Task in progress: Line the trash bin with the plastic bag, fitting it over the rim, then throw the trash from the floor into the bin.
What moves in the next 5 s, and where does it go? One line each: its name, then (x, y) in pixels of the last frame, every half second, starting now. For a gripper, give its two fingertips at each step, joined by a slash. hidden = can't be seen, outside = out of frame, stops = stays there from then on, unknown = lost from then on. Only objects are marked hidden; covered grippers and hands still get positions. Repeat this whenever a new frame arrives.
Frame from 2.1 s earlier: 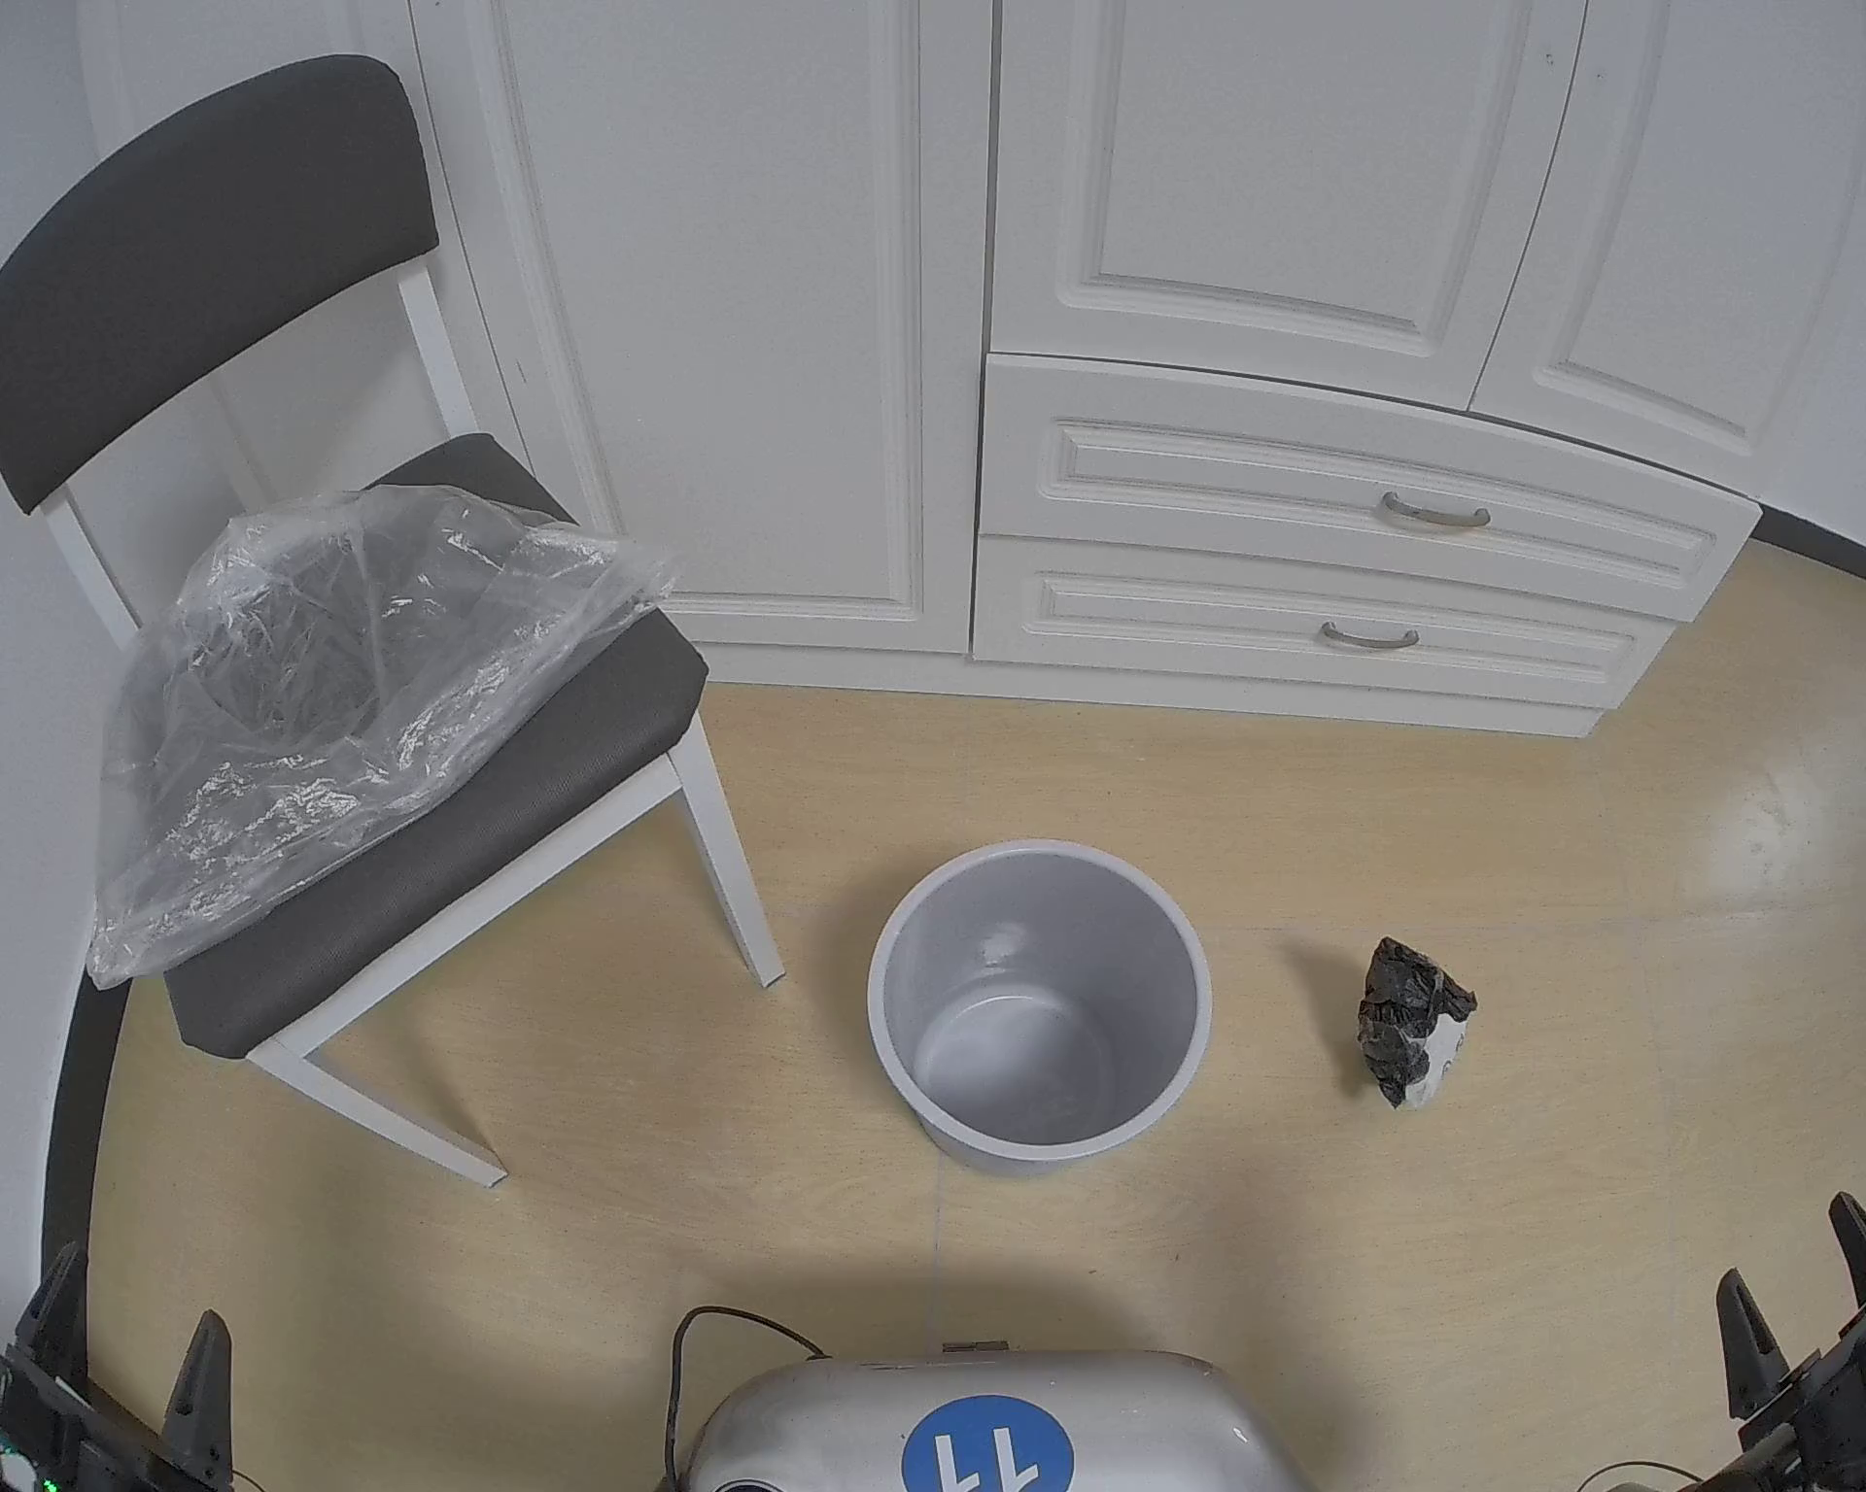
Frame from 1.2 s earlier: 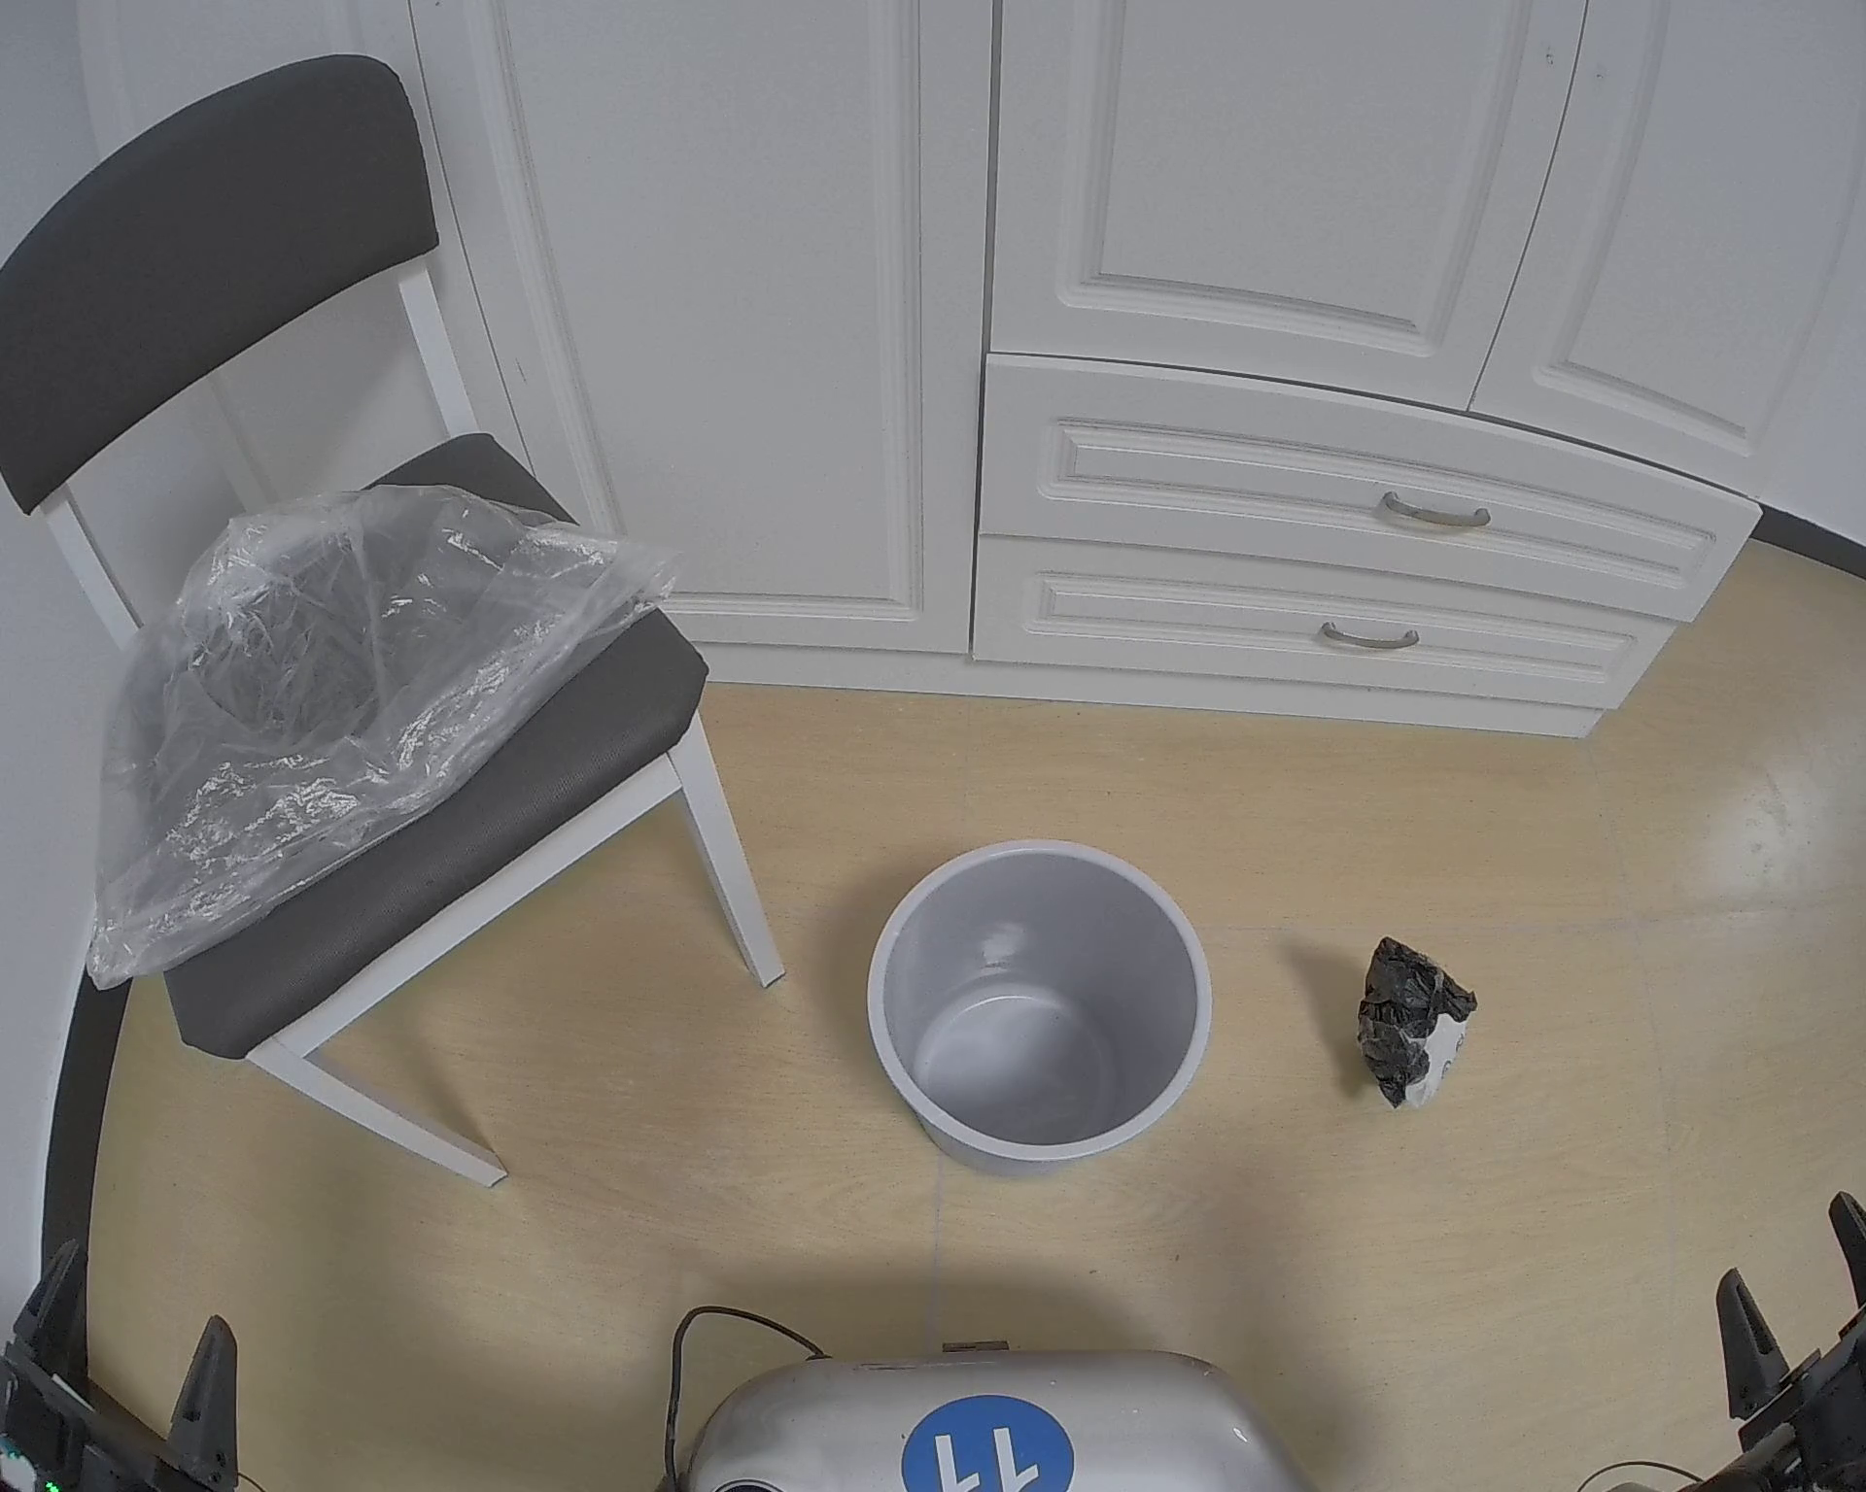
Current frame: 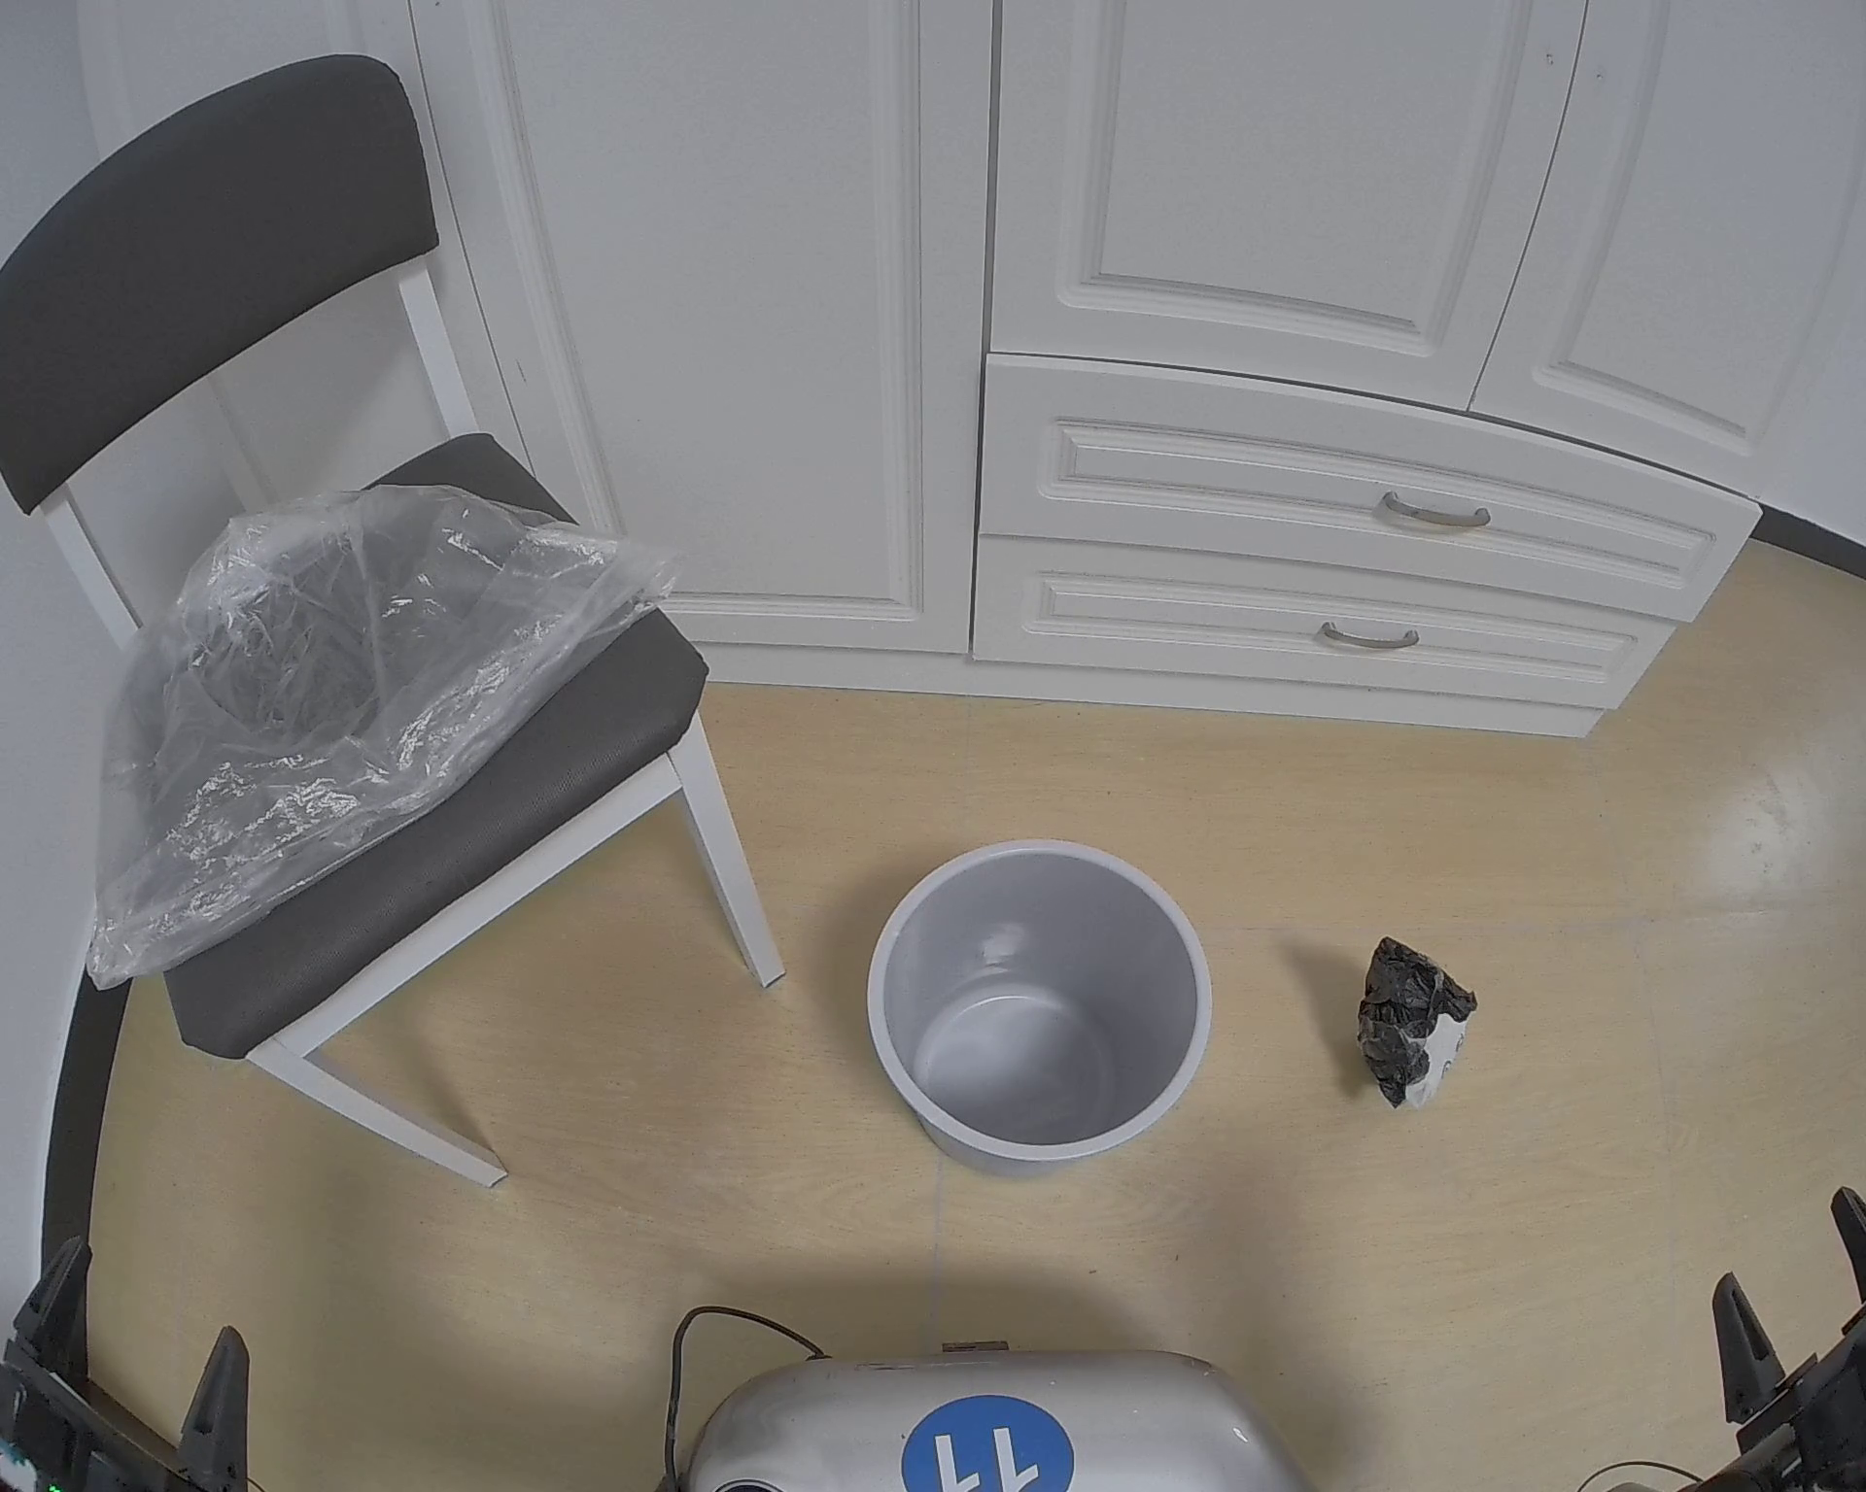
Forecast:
robot's left gripper: (86, 1247)/(230, 1330) (81, 1246)/(219, 1321) (0, 1186)/(134, 1273) outside/(104, 1134) outside/(117, 1021) outside/(99, 1028) (10, 952)/(141, 1000) (35, 944)/(156, 982) (21, 887)/(137, 897) (42, 891)/(156, 896) (38, 852)/(144, 826)
robot's right gripper: (1729, 1279)/(1837, 1197) (1795, 1218)/outside (1781, 1241)/outside (1783, 1006)/(1850, 927) (1635, 890)/(1713, 864) (1519, 903)/(1621, 879) (1457, 927)/(1569, 912) (1425, 920)/(1541, 909) stops

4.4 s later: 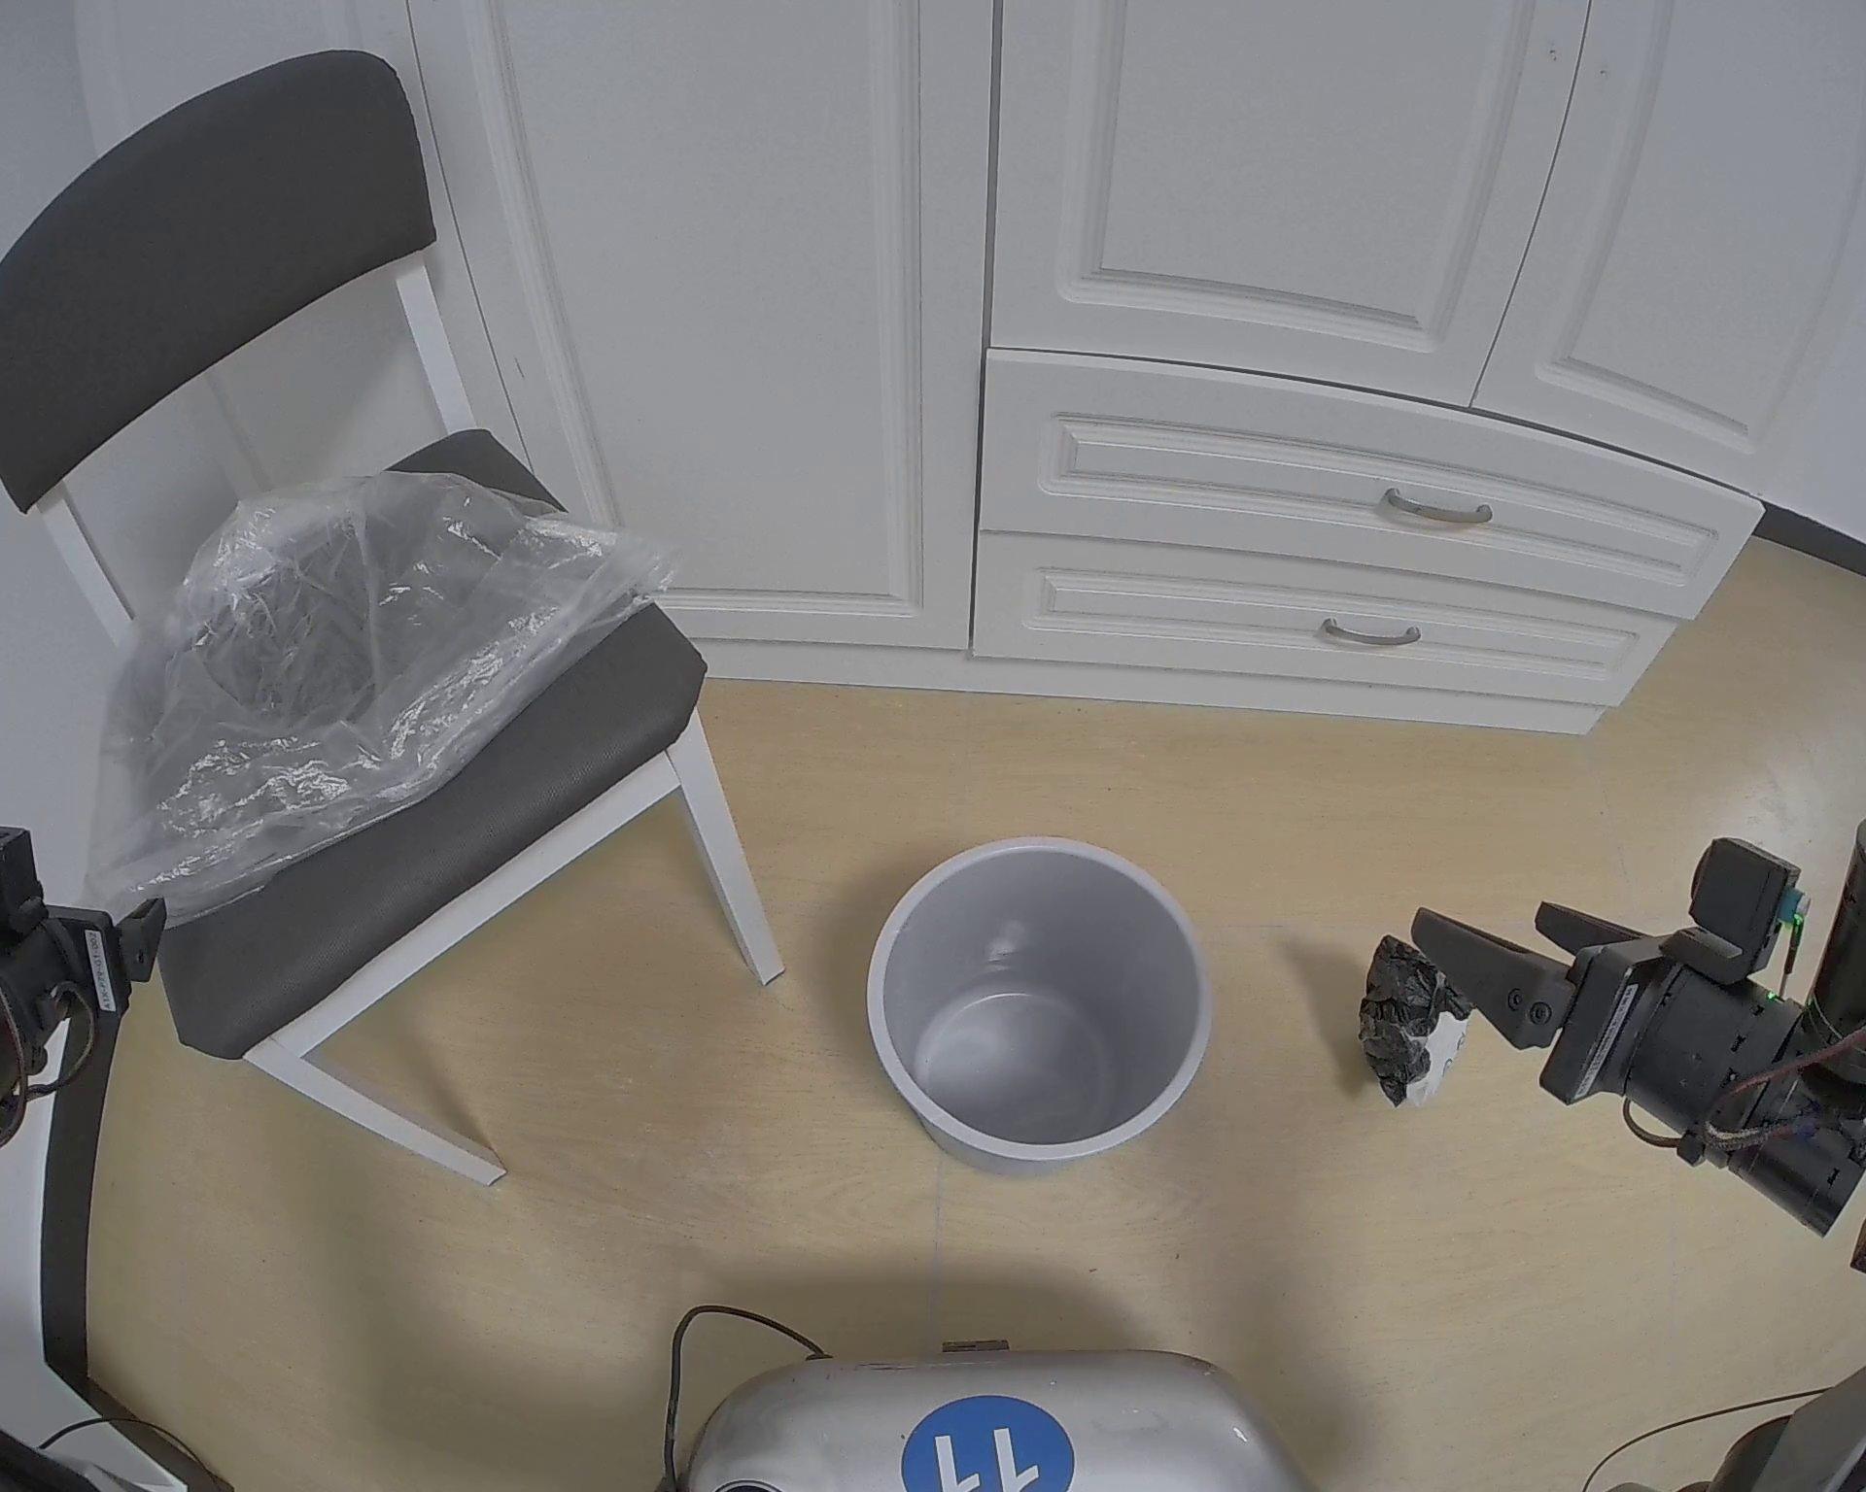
clear plastic bag: (347, 673) (349, 668) (351, 663) (353, 658) (351, 655) (350, 653) (352, 653) (348, 656) (379, 671) (450, 714) (514, 746)
robot's left gripper: (38, 891)/(154, 902) (44, 868)/(152, 849) (35, 842)/(139, 809) (62, 900)/(167, 888) (43, 863)/(143, 845) (68, 841)/(162, 814) (79, 832)/(169, 802) (123, 816)/(128, 814) (158, 768)/(164, 767) (294, 831)/(301, 831) (328, 732)/(335, 732)
robot's right gripper: (1426, 920)/(1542, 913) (1421, 923)/(1538, 920) (1420, 923)/(1537, 920) (1420, 924)/(1537, 921) (1423, 904)/(1538, 906) (1418, 901)/(1533, 904) (1415, 903)/(1530, 905) (1414, 900)/(1531, 902) (1426, 900)/(1545, 895) (1426, 906)/(1547, 892) (1346, 955)/(1483, 904)

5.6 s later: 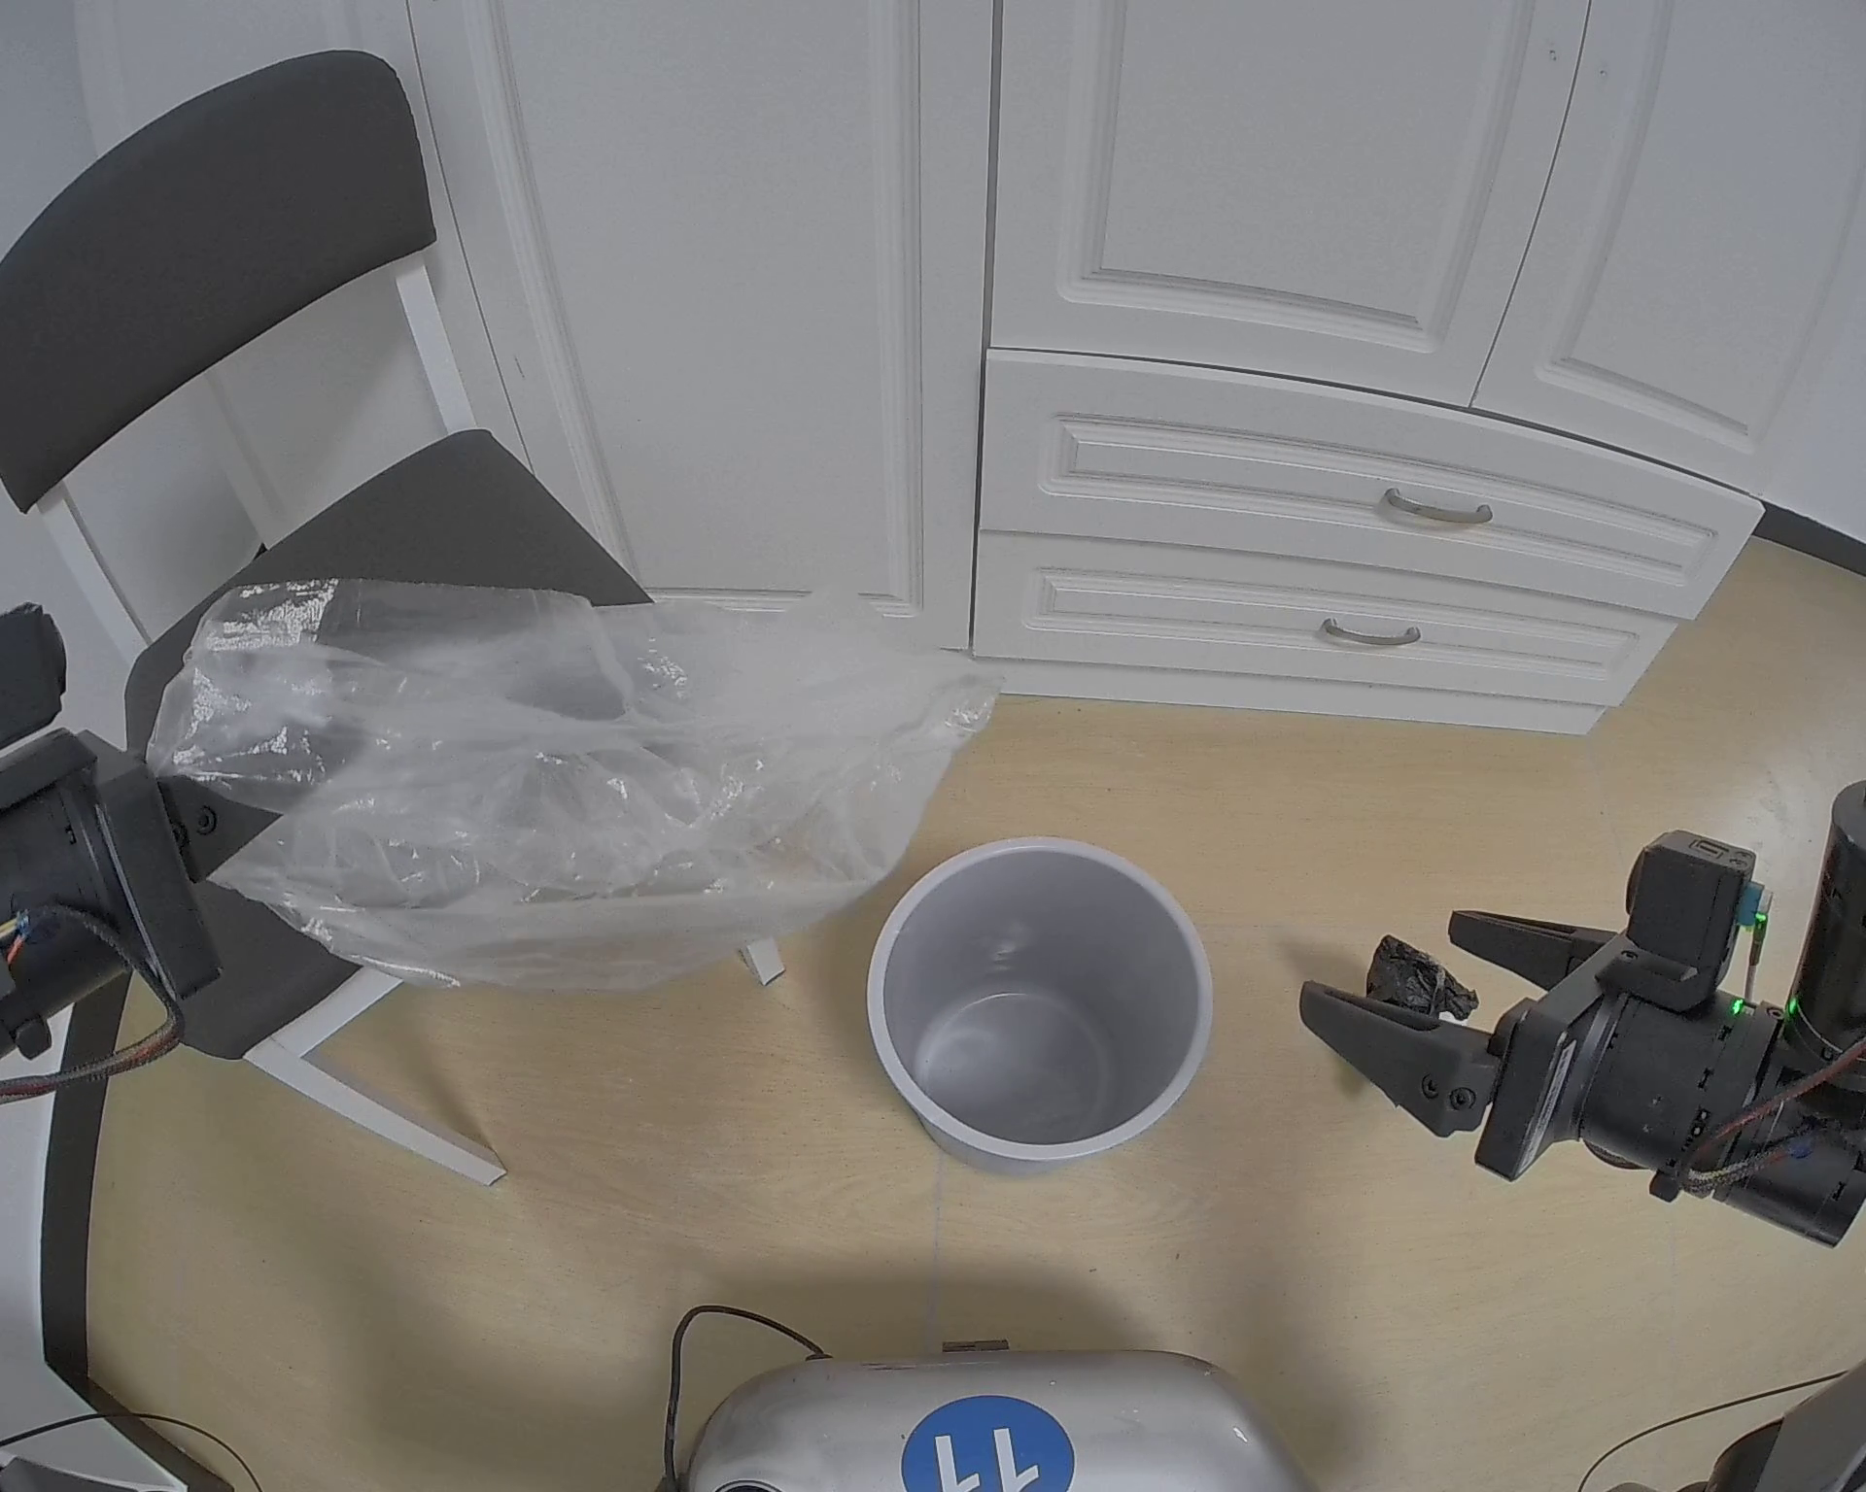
clear plastic bag: (560, 784) (606, 842) (623, 888) (640, 933) (656, 979) (660, 1012) (664, 1045) (675, 1034) (687, 1011) (680, 971) (646, 906)
robot's left gripper: (345, 726)/(352, 728) (335, 731)/(342, 734) (328, 733)/(334, 736) (335, 739)/(341, 743) (350, 771)/(355, 776) (355, 788)/(360, 794) (335, 807)/(339, 814) (410, 718)/(418, 721) (469, 735)/(478, 738) (527, 771)/(536, 776) (473, 630)/(479, 632)
robot's right gripper: (1314, 994)/(1455, 925) (1306, 1010)/(1447, 935) (1302, 1009)/(1444, 934) (1258, 985)/(1404, 920) (1271, 996)/(1412, 921) (1242, 1017)/(1390, 939) (1178, 1070)/(1339, 983) (1195, 1099)/(1351, 983) (1094, 1251)/(1263, 1100) (946, 1213)/(1136, 1090) (935, 1286)/(1118, 1161)

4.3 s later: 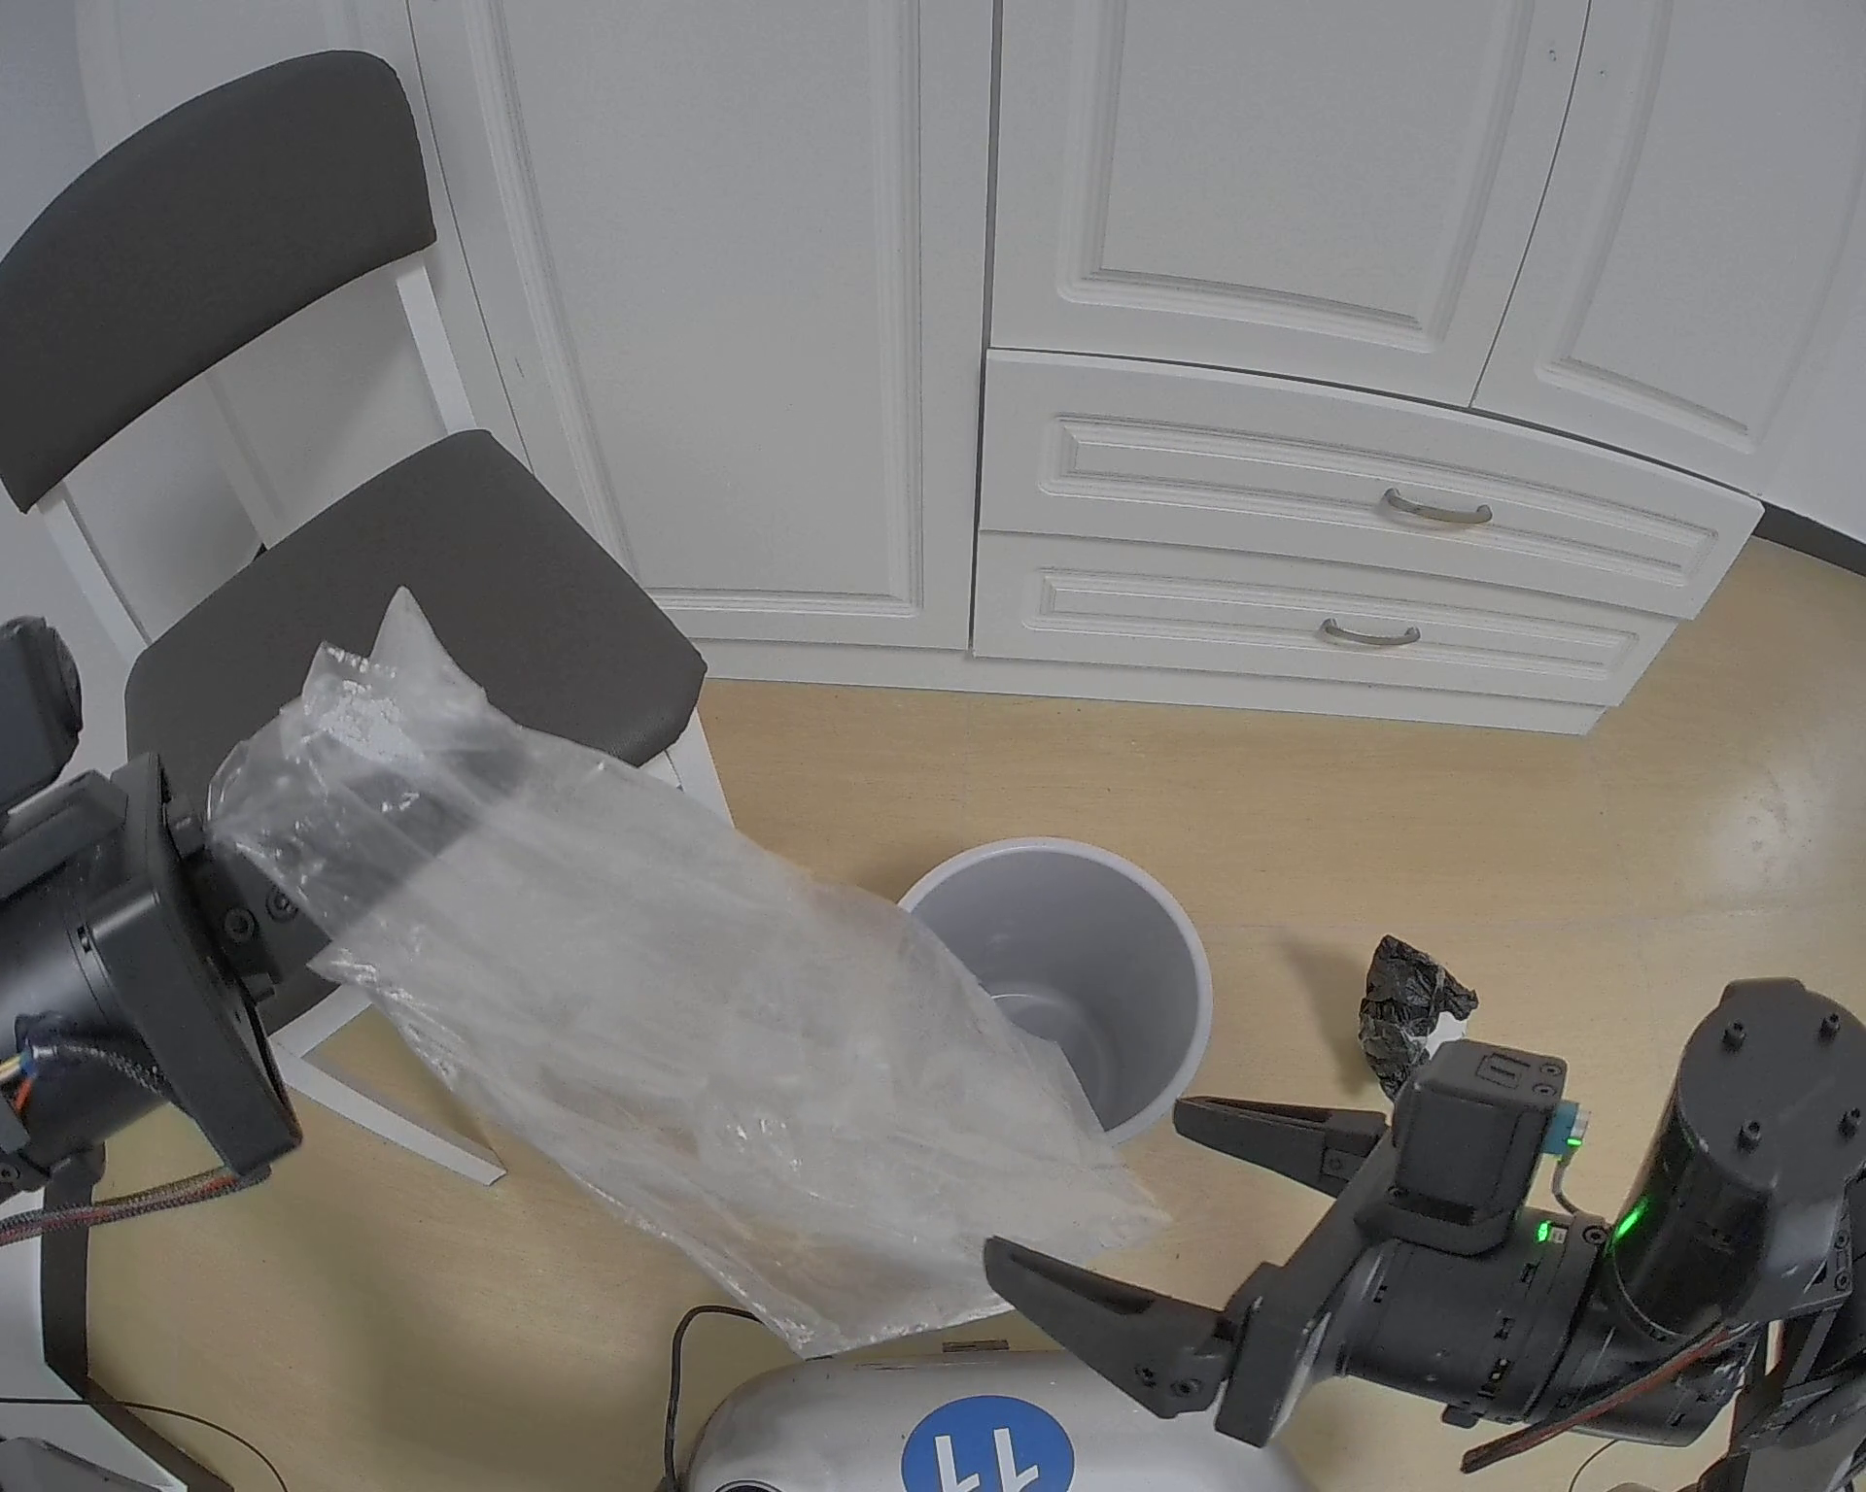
clear plastic bag: (694, 997) (660, 932) (625, 868) (595, 804) (579, 744) (563, 683) (574, 670) (625, 728) (781, 880) (958, 949) (1071, 1004)
robot's left gripper: (503, 749)/(512, 753) (517, 709)/(525, 714) (397, 476)/(400, 474) (300, 338)/(301, 331) (230, 279)/(231, 270) (201, 236)/(201, 226) (182, 228)/(182, 218) (238, 270)/(237, 260) (487, 661)/(495, 664) (592, 938)/(602, 944) (575, 924)/(585, 929)
robot's right gripper: (998, 1254)/(1179, 1115) (922, 1256)/(1110, 1137) (954, 1322)/(1131, 1190) (965, 1243)/(1154, 1135) (1000, 999)/(1202, 954) (1001, 923)/(1188, 924) (1012, 923)/(1163, 929) (1073, 891)/(1082, 891) (1262, 895)/(1271, 893) (1512, 781)/(1519, 780) (1596, 921)/(1603, 915)

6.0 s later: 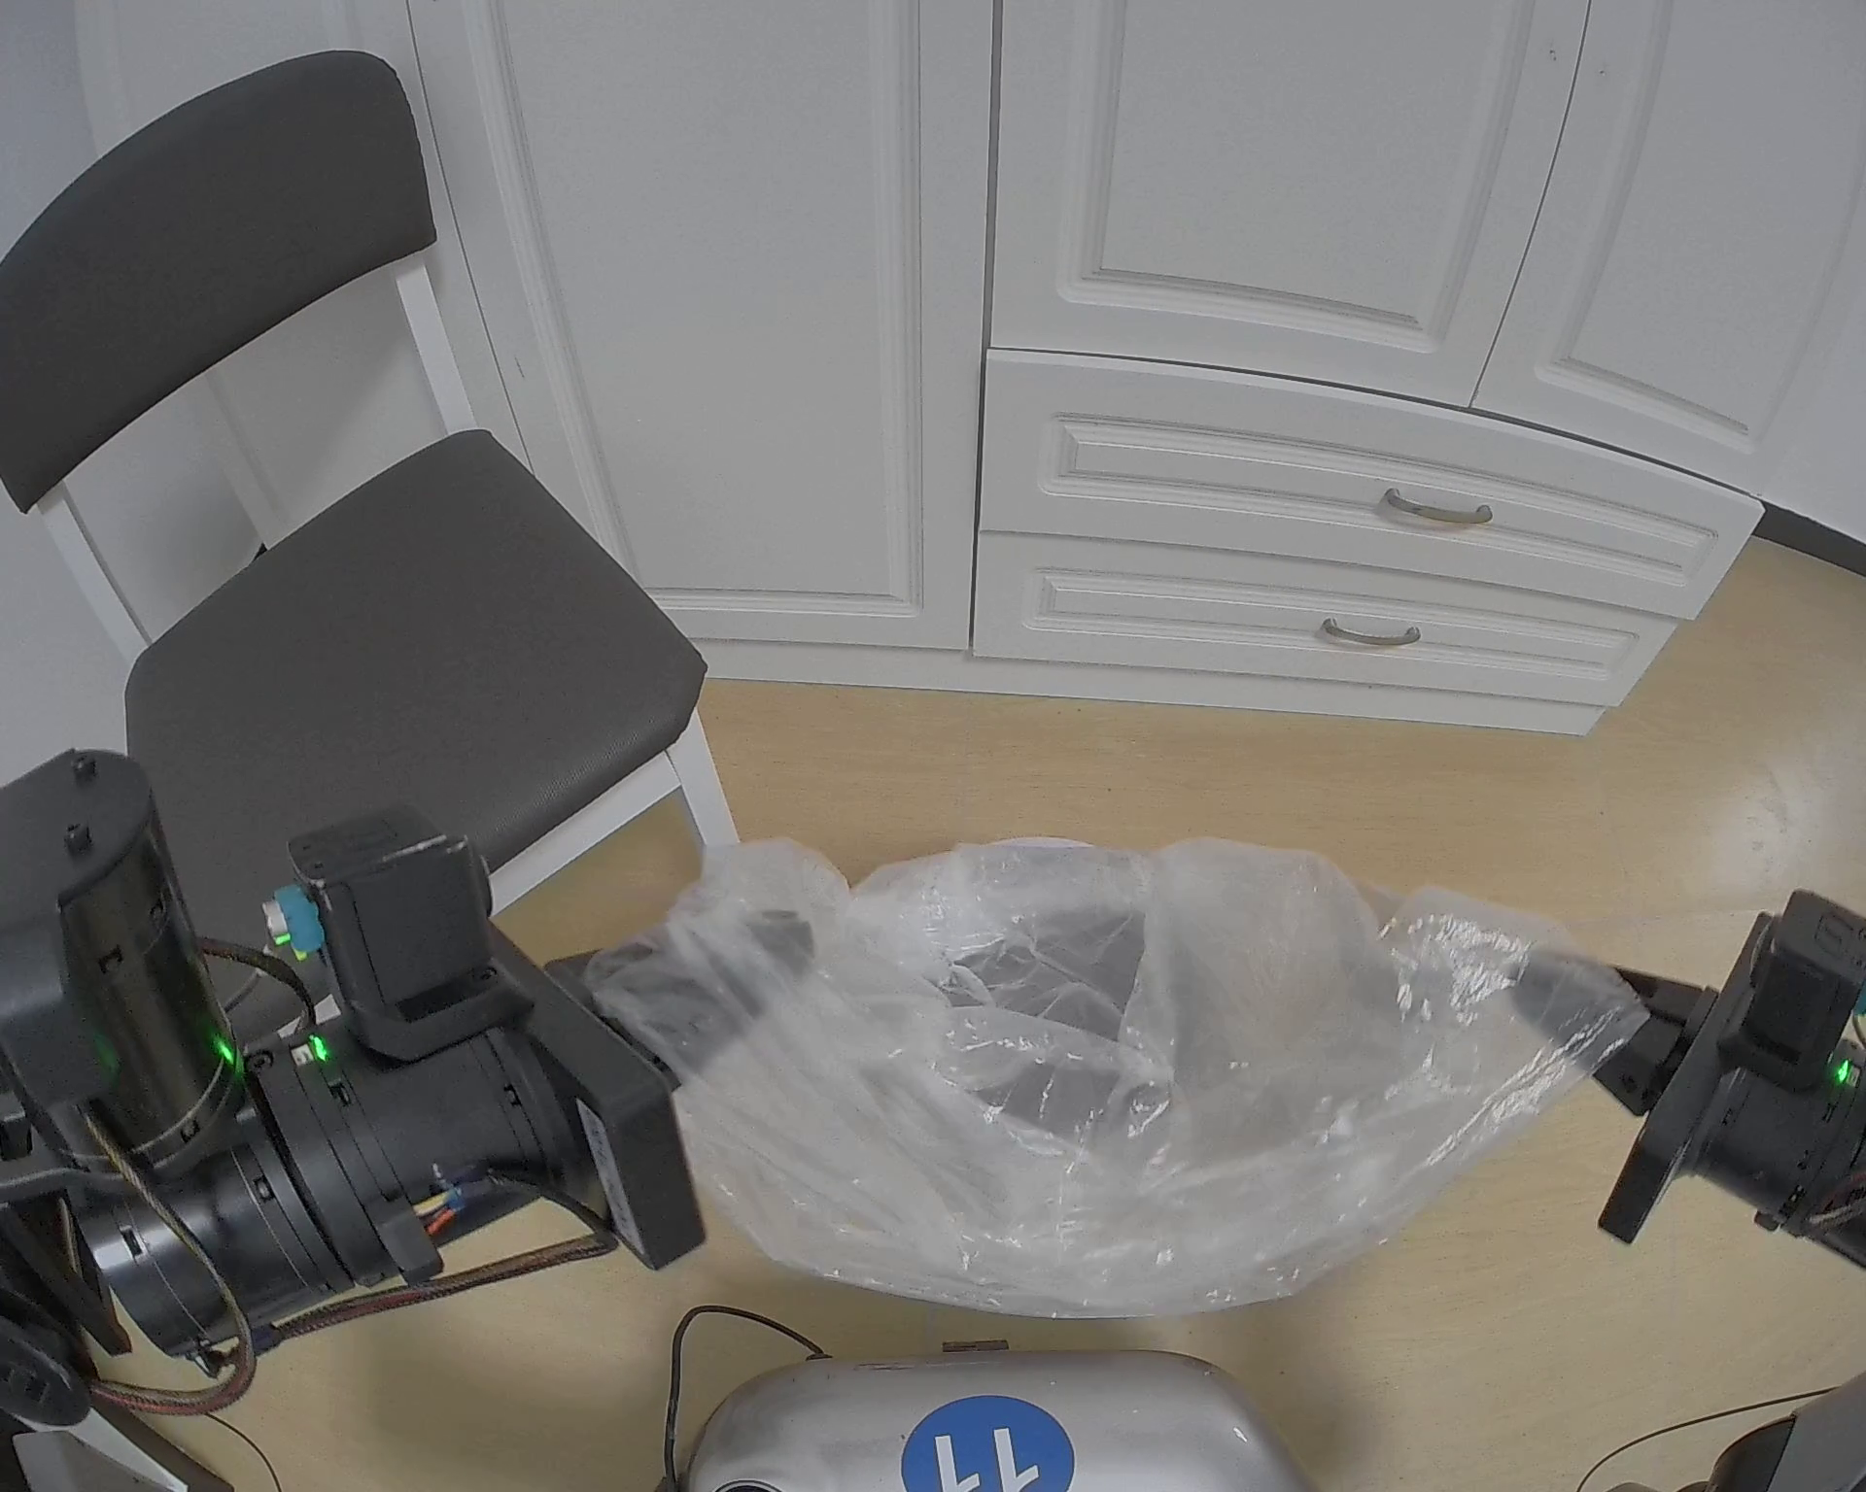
clear plastic bag: (1108, 1069) (1181, 1064) (1178, 1026) (1085, 1026) (1100, 1057) (1116, 1089) (1103, 1094) (1070, 1080) (1045, 1073) stops
robot's left gripper: (796, 931)/(808, 938) (1007, 859)/(1020, 861) (1098, 839)/(1109, 838) (1089, 904)/(1099, 903) (1103, 975)/(1112, 974) (1134, 1032)/(1143, 1033) (1102, 1006)/(1110, 1005) (1016, 928)/(1024, 926) (1000, 922)/(1007, 920) (1014, 963)/(1022, 961) (987, 946)/(994, 944)
robot's right gripper: (1520, 982)/(1527, 973) (1465, 1036)/(1471, 1027) (1302, 961)/(1310, 958) (1201, 936)/(1209, 935) (1193, 978)/(1201, 977) (1216, 1012)/(1223, 1012) (1204, 985)/(1211, 985) (1139, 901)/(1146, 903) (1055, 961)/(1060, 964) (1088, 978)/(1093, 981) (1104, 970)/(1109, 973)

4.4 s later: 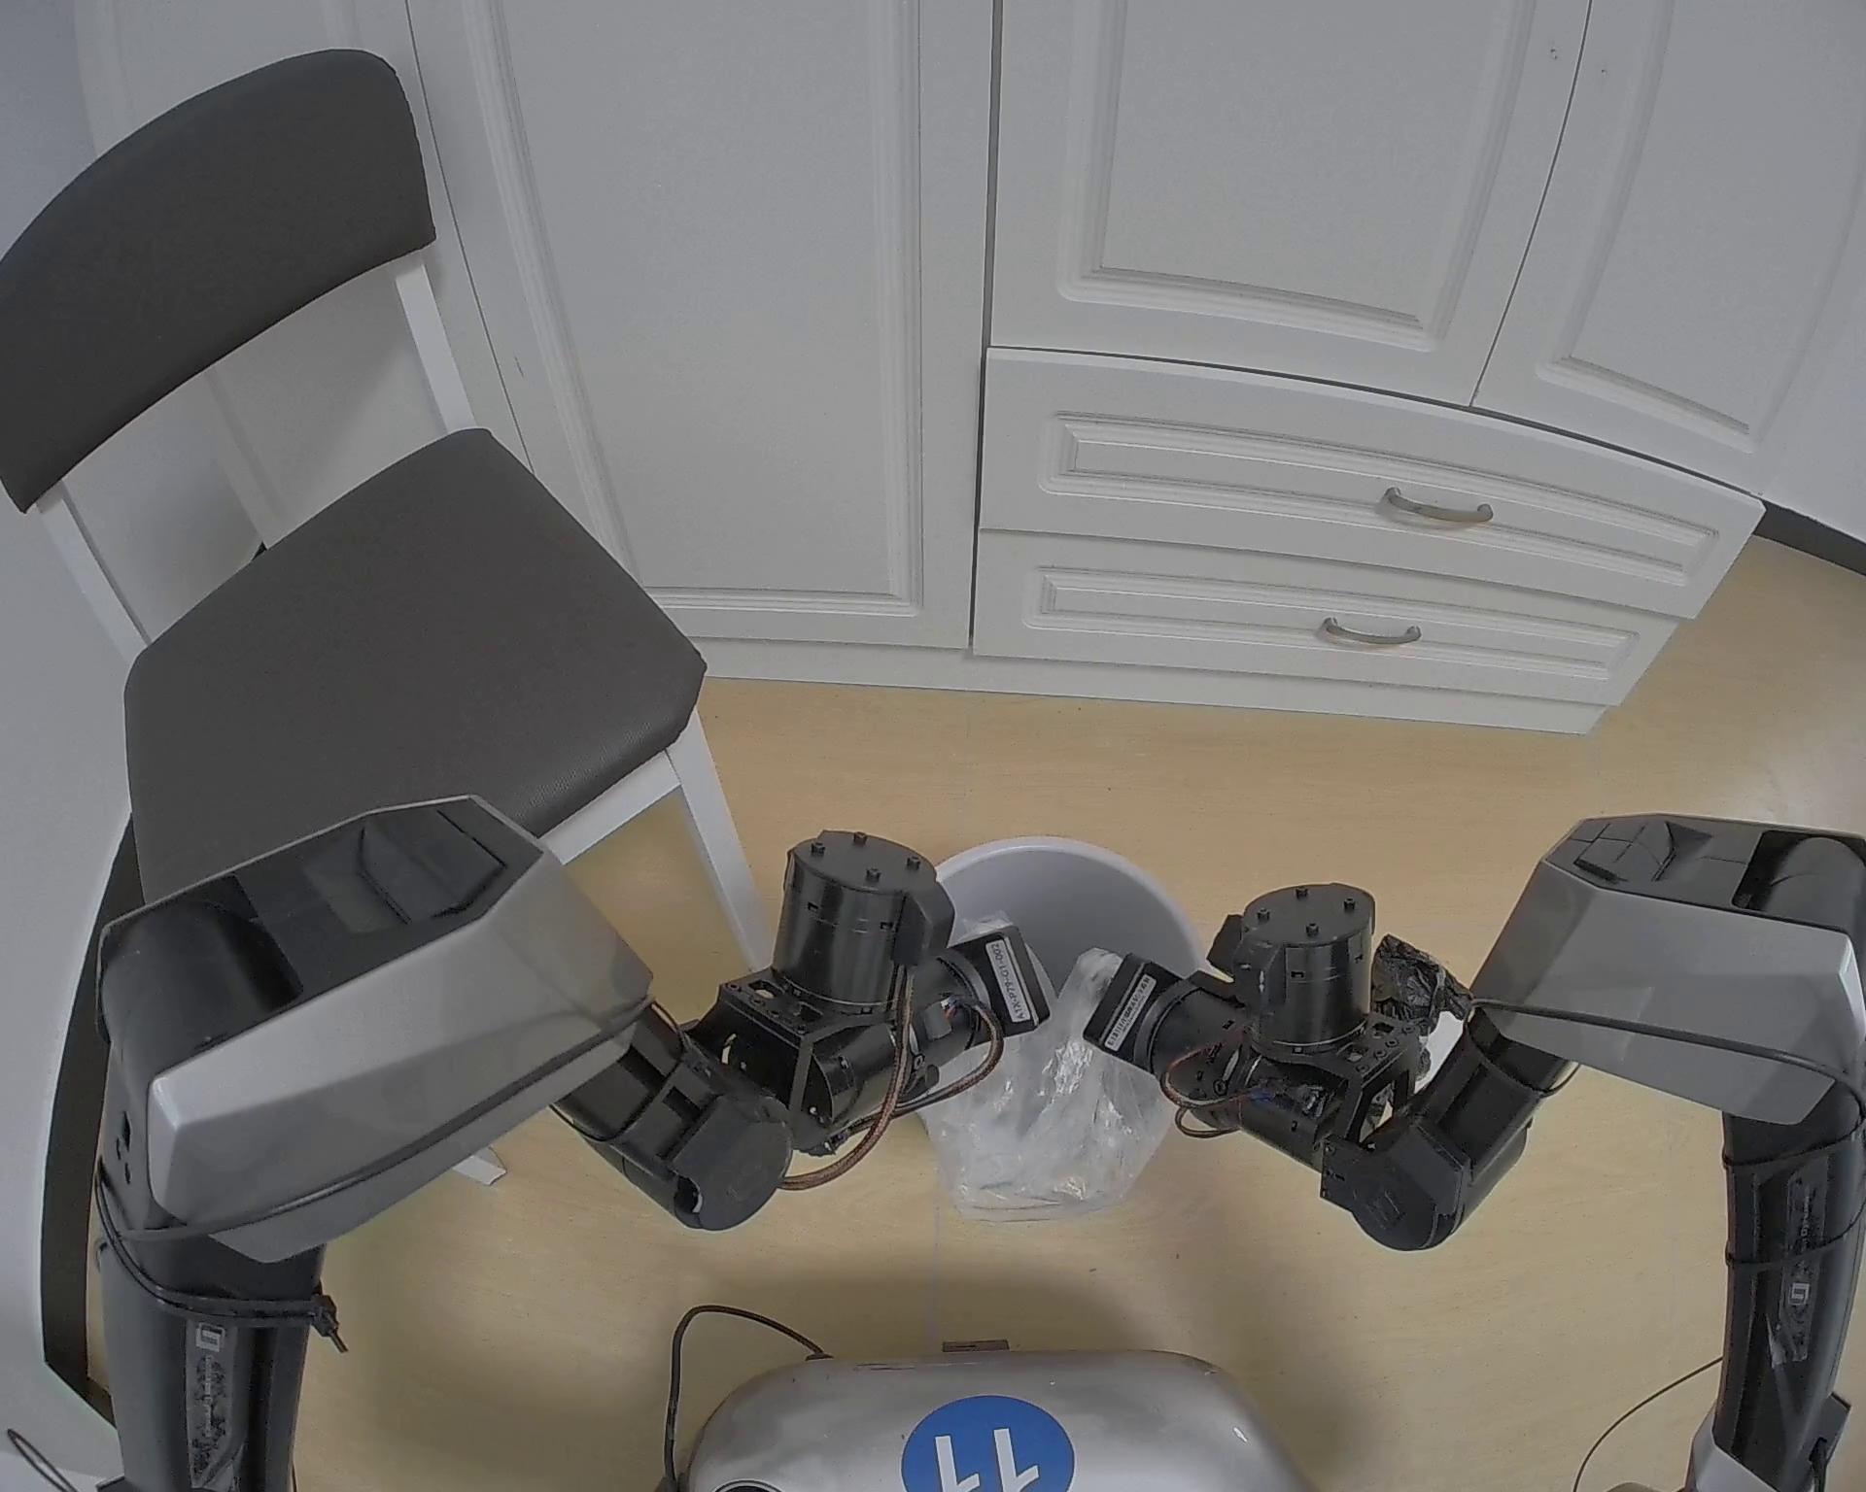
clear plastic bag: (1050, 1087) (1050, 1084) (1046, 1055) (1049, 1032) (1067, 1038) (1068, 1057) (1069, 1076) stops
robot's left gripper: (1013, 956)/(1020, 953) (991, 949)/(998, 947) (943, 898)/(951, 896) (850, 911)/(858, 910) (854, 954)/(861, 953) (843, 1054)/(850, 1055) (798, 1086)/(806, 1088) (799, 1078)/(806, 1080) (822, 1061)/(830, 1063) (851, 990)/(858, 990) (803, 1034)/(810, 1036)
robot's right gripper: (1081, 980)/(1086, 983) (1102, 973)/(1107, 976) (1156, 926)/(1162, 928) (1260, 936)/(1266, 936) (1336, 1002)/(1342, 1001) (1350, 1077)/(1356, 1073) (1365, 1119)/(1371, 1115) (1383, 1119)/(1388, 1115) (1332, 1103)/(1338, 1101) (1304, 1026)/(1310, 1024) (1341, 1079)/(1347, 1077)

